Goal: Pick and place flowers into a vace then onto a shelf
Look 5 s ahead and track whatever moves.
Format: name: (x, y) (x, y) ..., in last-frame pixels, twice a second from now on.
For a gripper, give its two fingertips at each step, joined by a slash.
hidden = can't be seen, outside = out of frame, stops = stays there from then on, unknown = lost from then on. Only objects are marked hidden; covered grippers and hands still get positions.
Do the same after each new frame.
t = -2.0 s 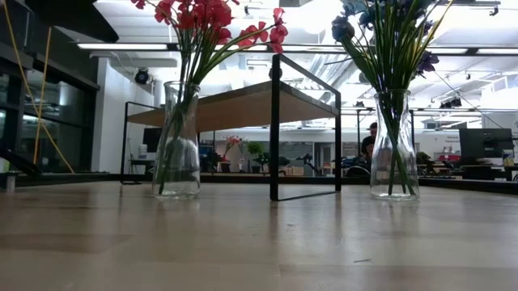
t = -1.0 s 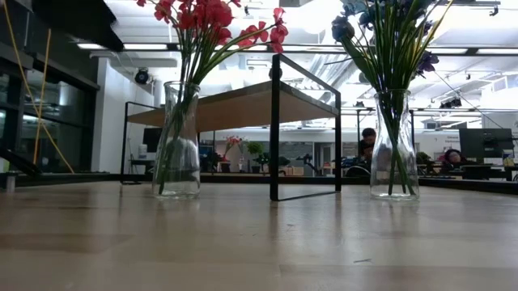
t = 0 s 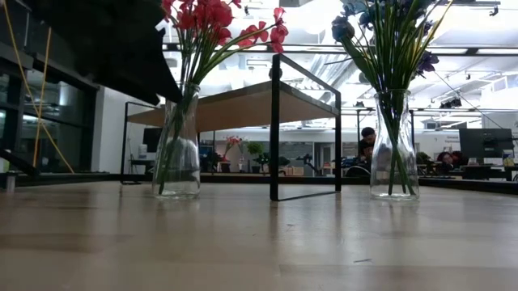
glass vase with red flowers: (186, 95) (186, 95) (186, 95) (187, 95) (187, 97) (168, 78) (147, 15) (168, 3) (189, 23) (193, 45) (191, 52)
robot's left gripper: (161, 99)/(189, 93) (163, 112)/(192, 104) (177, 113)/(208, 106) (182, 124)/(213, 120) (194, 133)/(213, 131) (187, 115)/(204, 107) (171, 20)/outside outside (190, 31)/(206, 25) (201, 68)/(216, 66) (194, 75)/(209, 75)

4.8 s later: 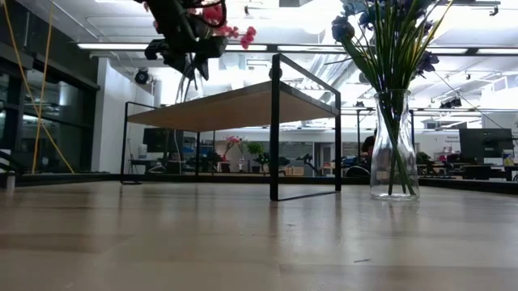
robot's left gripper: (195, 73)/(210, 73) (191, 83)/(207, 81) (186, 85)/(210, 84) (186, 87)/(209, 85) (184, 87)/(210, 85) (178, 74)/(210, 70) (174, 44)/(202, 28) outside outside stops

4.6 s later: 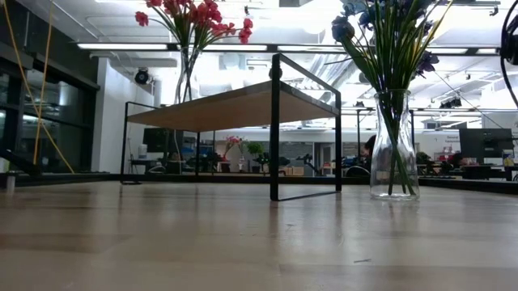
robot's right gripper: outside outside/(516, 52) outside outside outside outside (505, 69)/(501, 76) (465, 92)/(465, 96) (454, 122)/(453, 126) (464, 125)/(463, 131) (444, 111)/(444, 122)

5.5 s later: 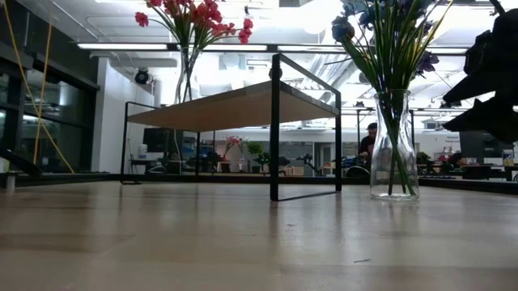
robot's right gripper: (445, 102)/(443, 127) (455, 97)/(447, 135) (441, 83)/(427, 111) (436, 90)/(419, 120) (410, 102)/(400, 128) (390, 116)/(386, 138) (381, 125)/(381, 146) (380, 117)/(378, 140) (379, 107)/(376, 136) (379, 107)/(376, 136) (375, 110)/(376, 134)

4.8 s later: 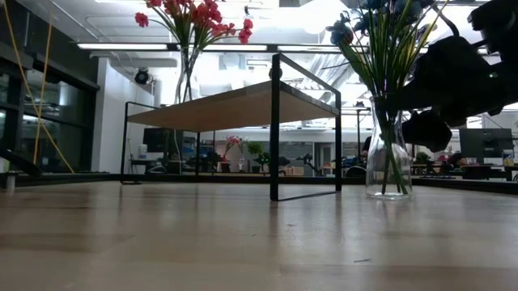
glass vase with blue flowers: (387, 95) (386, 95) (385, 96) (383, 91) (381, 66) (378, 30) (366, 2) (311, 9) (268, 18) (266, 20) (264, 21)
robot's right gripper: (377, 108)/(376, 135) (374, 113)/(376, 133) (373, 115)/(375, 131) (374, 118)/(375, 128) (361, 87)/(362, 101) (370, 22)/(369, 41) outside outside (255, 33)/(263, 43) (255, 43)/(265, 52) (254, 42)/(263, 53)

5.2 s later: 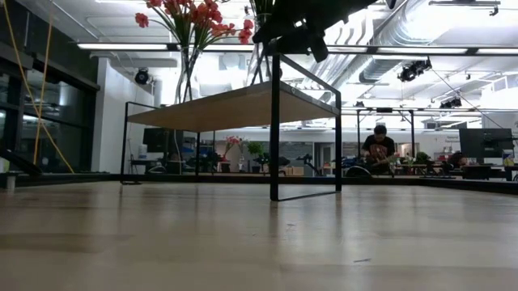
robot's right gripper: (255, 43)/(264, 54) (255, 45)/(264, 57) (253, 42)/(263, 56) (254, 44)/(267, 60) (268, 28)/(279, 45) (268, 23)/(278, 42) (269, 14)/(279, 35) (274, 15)/(283, 35) (291, 25)/(302, 42) (312, 45)/(326, 56) outside/(351, 15)

